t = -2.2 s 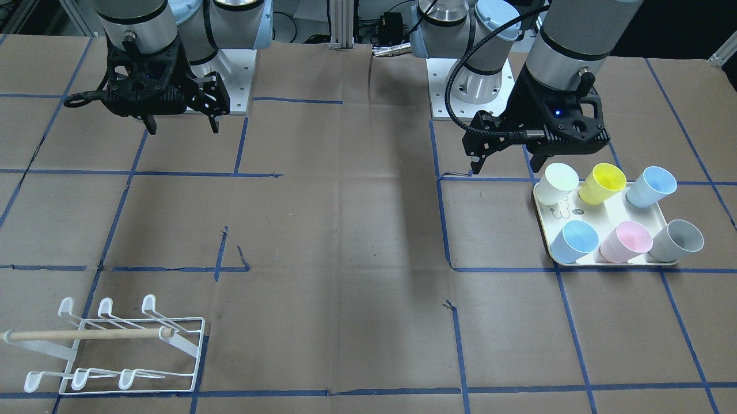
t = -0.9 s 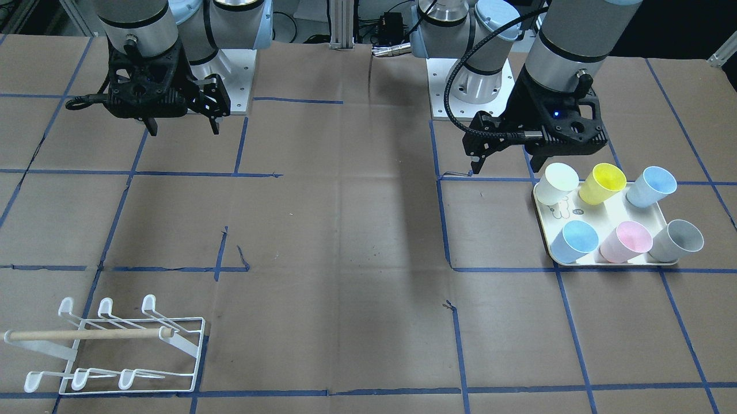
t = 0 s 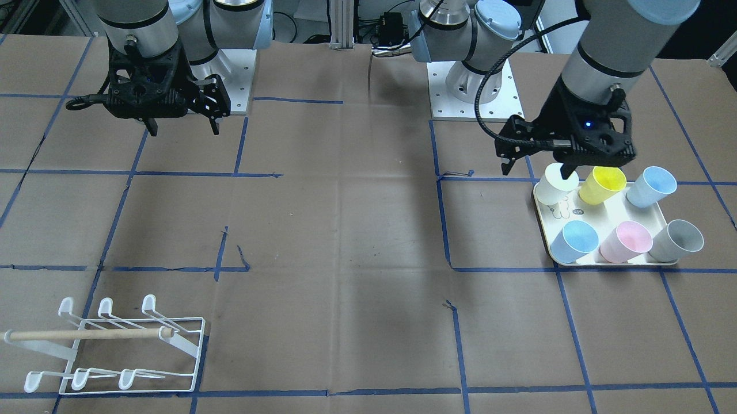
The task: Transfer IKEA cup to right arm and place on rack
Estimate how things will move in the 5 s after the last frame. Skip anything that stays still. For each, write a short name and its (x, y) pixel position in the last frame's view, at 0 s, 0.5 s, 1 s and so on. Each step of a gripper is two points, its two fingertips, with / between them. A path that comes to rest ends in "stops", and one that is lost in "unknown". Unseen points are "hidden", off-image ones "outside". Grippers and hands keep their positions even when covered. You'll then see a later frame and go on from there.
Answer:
light blue cup: (573, 241) (573, 241) (573, 241) (573, 241) (573, 241) (574, 242) (576, 243) (579, 245) (610, 227) (643, 210) (624, 242)
robot's left gripper: (560, 175)/(507, 172) (614, 174)/(567, 171) (612, 188)/(568, 185) (607, 207)/(564, 205) (594, 228)/(553, 226) (588, 236)/(548, 234) (583, 237)/(549, 235) (568, 238)/(565, 237) (588, 228)/(587, 228) (632, 196)/(631, 196) (632, 204)/(631, 204)
robot's right gripper: (215, 132)/(159, 133) (214, 135)/(157, 137) (214, 136)/(157, 137) (214, 136)/(157, 137) (211, 141)/(153, 142) (220, 157)/(162, 160) (231, 170)/(176, 171) (239, 177)/(189, 173) (255, 185)/(212, 180) (269, 192)/(238, 187) (274, 190)/(254, 191)

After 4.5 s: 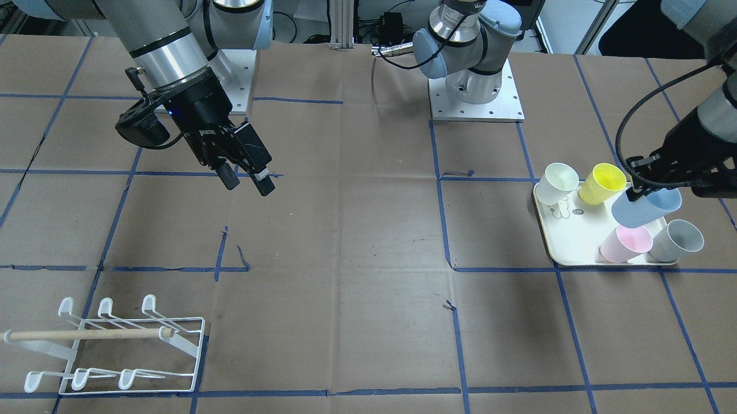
light blue cup: (645, 207) (626, 240) (607, 273) (569, 287) (504, 275) (439, 263) (409, 249) (386, 234) (363, 219) stops
robot's left gripper: (629, 198)/(628, 198) (633, 201)/(632, 201) (608, 251)/(607, 251) (553, 270)/(552, 269) (482, 247)/(480, 246) (427, 232)/(426, 231) (408, 226)/(407, 225) (373, 206)/(373, 204) (358, 195)/(358, 194) stops
robot's right gripper: (267, 192)/(236, 187) (275, 191)/(254, 191) (267, 180)/(253, 188) (263, 180)/(254, 189) (263, 185)/(254, 192) (259, 183)/(256, 192) (263, 193)/(262, 202) (294, 194)/(288, 203) (332, 208)/(319, 214) (338, 213)/(325, 217) (355, 217)/(341, 219)

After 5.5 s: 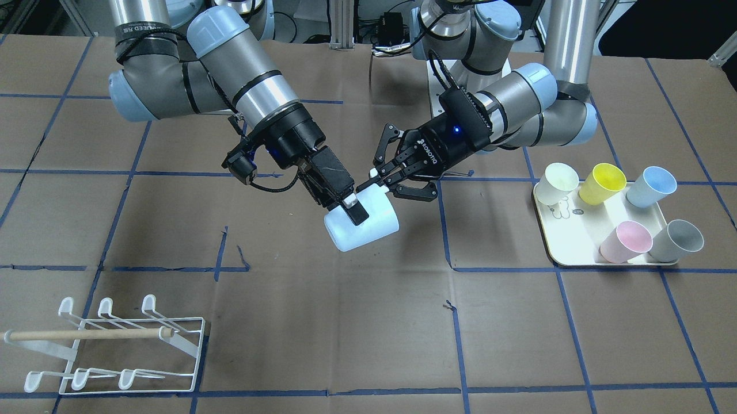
light blue cup: (362, 219) (362, 219) (363, 220) (362, 220) (360, 221) (335, 232) (273, 257) (202, 292) (126, 331) (82, 362) (93, 377)
robot's left gripper: (358, 195)/(358, 194) (358, 195)/(358, 194) (359, 195)/(358, 194) (362, 200)/(355, 189) (381, 216)/(353, 176) (413, 218)/(374, 169) (464, 227)/(420, 180) (509, 271)/(458, 236) (523, 311)/(468, 292) (507, 278)/(448, 274) (510, 196)/(456, 196)
robot's right gripper: (361, 220)/(347, 222) (363, 224)/(350, 226) (367, 227)/(356, 228) (366, 227)/(355, 228) (366, 227)/(355, 228) (352, 236)/(340, 238) (292, 258)/(270, 268) (216, 285)/(175, 299) (140, 317)/(90, 329) (105, 369)/(48, 382) (118, 383)/(64, 395)

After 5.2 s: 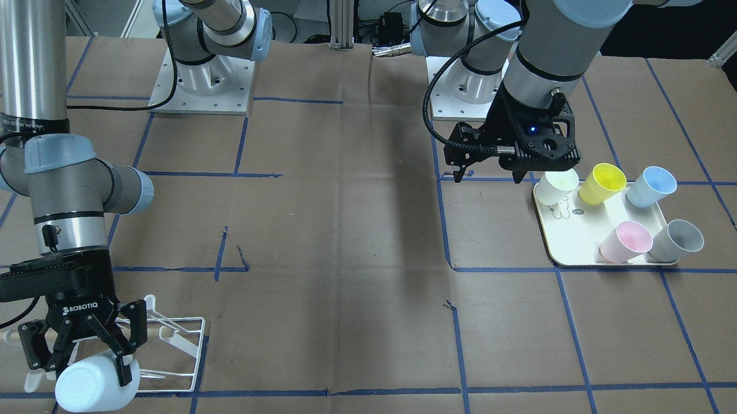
light blue cup: (97, 383) (108, 381) (119, 381) (129, 381) (137, 381) stops
white cup: (556, 184) (556, 184) (556, 184) (556, 184) (556, 184) (556, 184) (556, 184) (558, 184) (564, 186) (570, 187) (602, 195)
robot's left gripper: (513, 182)/(459, 182) (527, 173)/(473, 172) (561, 170)/(509, 168) (596, 151)/(551, 150) (599, 137)/(558, 137) (580, 154)/(542, 154) (568, 175)/(532, 175) (563, 179)/(529, 179) (549, 179)/(534, 179) (555, 179)/(554, 179) (598, 166)/(597, 166)
robot's right gripper: (122, 384)/(69, 396) (132, 385)/(82, 396) (145, 374)/(80, 389) (138, 368)/(70, 384) (155, 324)/(80, 345) (217, 283)/(163, 307) (254, 240)/(231, 267) (257, 233)/(243, 259) stops

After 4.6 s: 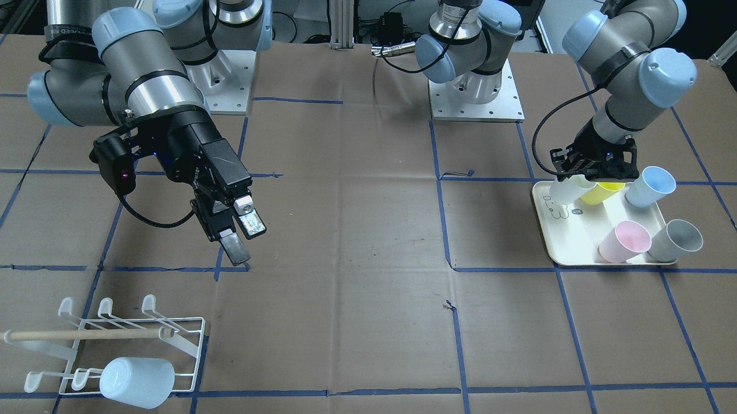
white cup: (571, 187) (610, 197) (649, 207) (635, 225) (576, 250) (518, 271) (473, 262) (427, 252) (399, 246) (387, 244) (375, 242)
robot's left gripper: (561, 178)/(560, 178) (612, 162)/(610, 162) (650, 177)/(648, 177) (631, 244)/(629, 244) (578, 267)/(577, 266) (510, 243)/(508, 241) (459, 262)/(457, 260) (424, 240)/(423, 238) (393, 216)/(392, 215) (376, 216)/(375, 215) (374, 218)/(373, 216)
robot's right gripper: (257, 235)/(244, 260) (257, 234)/(244, 259) (257, 235)/(244, 260) (258, 236)/(245, 261) (258, 236)/(245, 261) (254, 234)/(248, 258) (251, 235)/(256, 254) (250, 246)/(263, 256) (264, 245)/(274, 252) (290, 243)/(292, 249) (318, 236)/(312, 243)

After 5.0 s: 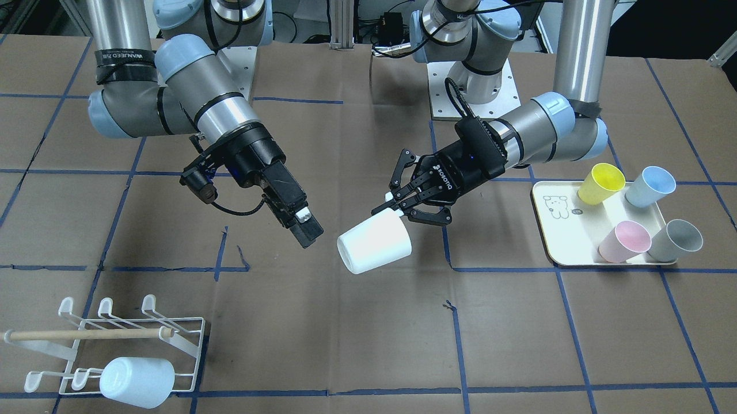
white cup: (374, 241) (374, 241) (374, 241) (374, 241) (374, 241) (374, 241) (374, 241) (374, 241) (367, 246) (336, 267) (263, 292)
robot's left gripper: (374, 218)/(373, 216) (373, 218)/(372, 217) (374, 218)/(373, 217) (374, 218)/(373, 217) (374, 217)/(373, 216) (374, 217)/(373, 215) (374, 216)/(373, 215) (375, 217)/(372, 211) (388, 234)/(368, 201) (418, 242)/(384, 190) (468, 246)/(431, 195)
robot's right gripper: (320, 235)/(313, 242) (341, 230)/(331, 239) (367, 242)/(353, 250) (375, 246)/(360, 252) (377, 247)/(362, 253) (378, 247)/(363, 253) (377, 252)/(364, 256) (377, 253)/(365, 257) (377, 254)/(365, 258) (342, 278)/(334, 282) (264, 306)/(256, 312)

